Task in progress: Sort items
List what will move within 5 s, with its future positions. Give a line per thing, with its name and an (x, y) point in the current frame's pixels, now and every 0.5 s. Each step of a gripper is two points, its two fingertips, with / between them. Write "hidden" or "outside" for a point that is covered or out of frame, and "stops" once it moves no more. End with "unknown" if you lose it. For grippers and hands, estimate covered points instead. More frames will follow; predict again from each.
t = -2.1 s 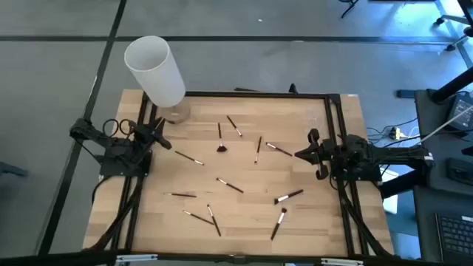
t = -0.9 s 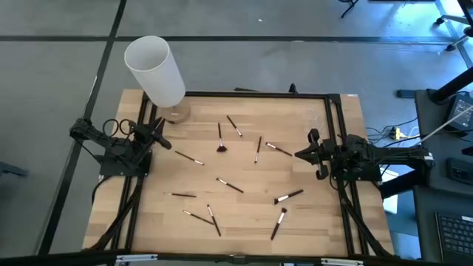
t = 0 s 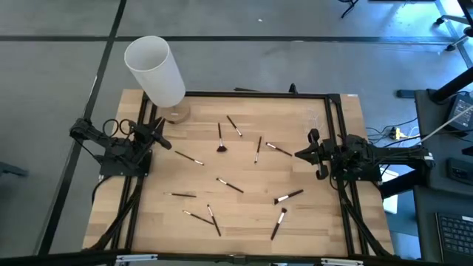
robot's left gripper: (162, 117)/(164, 119) (162, 117)/(164, 119) (162, 117)/(164, 119) (162, 117)/(164, 119) (161, 114)/(163, 115) (173, 115)/(174, 117) (193, 119)/(194, 121) (214, 117)/(215, 119) (212, 107)/(213, 109) (217, 107)/(219, 111) (222, 104)/(224, 109)
robot's right gripper: (294, 156)/(293, 155) (294, 156)/(294, 155) (297, 147)/(297, 146) (298, 131)/(299, 131) (286, 142)/(287, 142) (275, 141)/(275, 140) (276, 144)/(276, 143) (275, 149)/(277, 144) (273, 148)/(275, 144) (274, 150)/(275, 147) (275, 152)/(275, 151)

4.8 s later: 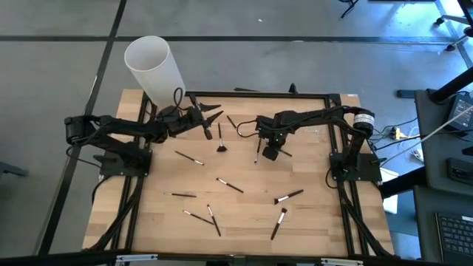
small black makeup brush with silver ferrule: (279, 149) (279, 151) (287, 136) hidden hidden hidden hidden hidden (311, 119) stops
robot's left gripper: (222, 106)/(224, 111) (221, 103)/(223, 107) (220, 102)/(222, 106) (220, 102)/(222, 106) (220, 101)/(222, 106) (220, 101)/(222, 106) (215, 96)/(217, 99) (207, 99)/(208, 102) (207, 94)/(208, 96) stops
robot's right gripper: (275, 151)/(275, 150) (274, 152)/(274, 151) (272, 132)/(273, 132) (306, 101)/(308, 101) (314, 105)/(315, 105) (311, 112)/(315, 111) (296, 106)/(299, 105) (267, 135)/(268, 131) (257, 147)/(256, 144) (259, 154)/(257, 151) (258, 156)/(255, 153)

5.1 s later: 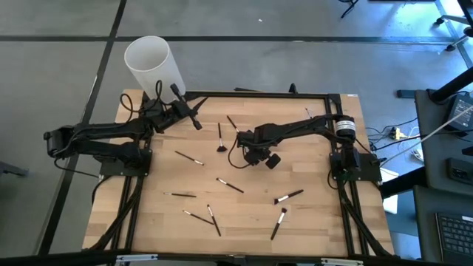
slim black makeup brush: hidden hidden (263, 153) (263, 154) (263, 155) (257, 149) hidden hidden hidden hidden (313, 122)
robot's right gripper: (259, 156)/(256, 153) (259, 157)/(257, 155) (259, 158)/(258, 157) (257, 158)/(257, 156) (256, 155)/(256, 154) (257, 139)/(258, 137) (296, 106)/(297, 106) (312, 108)/(314, 108) (312, 113)/(313, 112) (310, 116)/(315, 114) (297, 106)/(301, 105)

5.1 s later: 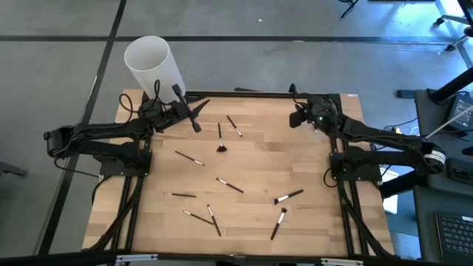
black eyeshadow brush: (234, 126) (234, 126) (234, 126) (234, 126) (236, 126) (242, 132) (241, 147) (239, 162) (238, 177) (233, 183) (233, 185)
robot's left gripper: (209, 96)/(210, 99) (208, 95)/(209, 97) (203, 88)/(205, 91) (203, 89)/(205, 92) (203, 89)/(205, 92) (203, 89)/(205, 92) (205, 92)/(207, 95) (226, 120)/(226, 125) (237, 133)/(235, 140) (237, 169)/(234, 175) (237, 174)/(233, 180)
robot's right gripper: (295, 105)/(300, 104) (265, 126)/(268, 123) (241, 130)/(244, 126) (236, 131)/(240, 127) (242, 135)/(244, 133) (252, 141)/(253, 140) (261, 143)/(261, 142) (261, 156)/(261, 156) (272, 148)/(272, 148) (267, 154)/(267, 154) (261, 159)/(262, 158)

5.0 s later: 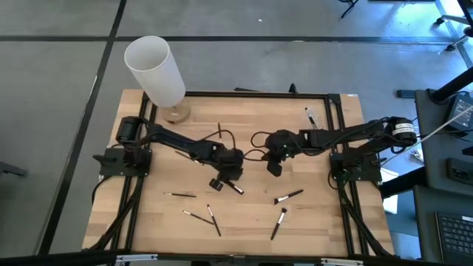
black eyeshadow brush: (233, 185) (233, 185) (234, 185) (237, 182) (238, 179) (246, 157) (256, 136) (262, 132) (267, 135) (268, 135) hidden
robot's left gripper: (237, 174)/(233, 180) (234, 179)/(231, 184) (233, 178)/(230, 184) (232, 176)/(231, 179) (231, 175)/(230, 176) (243, 160)/(243, 162) (250, 133)/(251, 134) (262, 137)/(262, 137) (263, 140)/(263, 141) (262, 139)/(263, 141) (247, 135)/(250, 140)
robot's right gripper: (261, 159)/(262, 158) (262, 159)/(262, 158) (263, 163)/(263, 162) (265, 162)/(265, 161) (265, 162)/(265, 161) (270, 145)/(270, 144) (273, 140)/(274, 137) (268, 137)/(270, 131) (264, 135)/(266, 130) (265, 133)/(265, 132) (282, 117)/(284, 116)

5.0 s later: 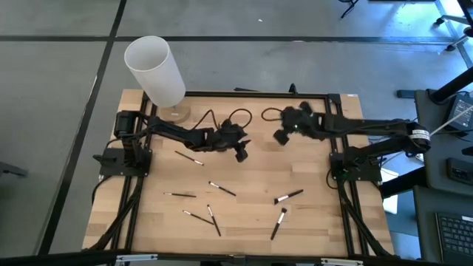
robot's left gripper: (247, 135)/(250, 140) (243, 138)/(246, 143) (243, 137)/(246, 142) (242, 138)/(245, 143) (241, 143)/(244, 149) (235, 154)/(238, 160) (213, 156)/(214, 162) (196, 159)/(196, 165) (220, 175)/(218, 181) (217, 182)/(215, 188) (214, 184)/(214, 185)
robot's right gripper: (282, 117)/(284, 116) (308, 107)/(310, 106) (313, 114)/(316, 112) (298, 121)/(302, 117) (279, 162)/(280, 158) (278, 182)/(278, 177) (267, 189)/(268, 184) (258, 180)/(260, 175) stops

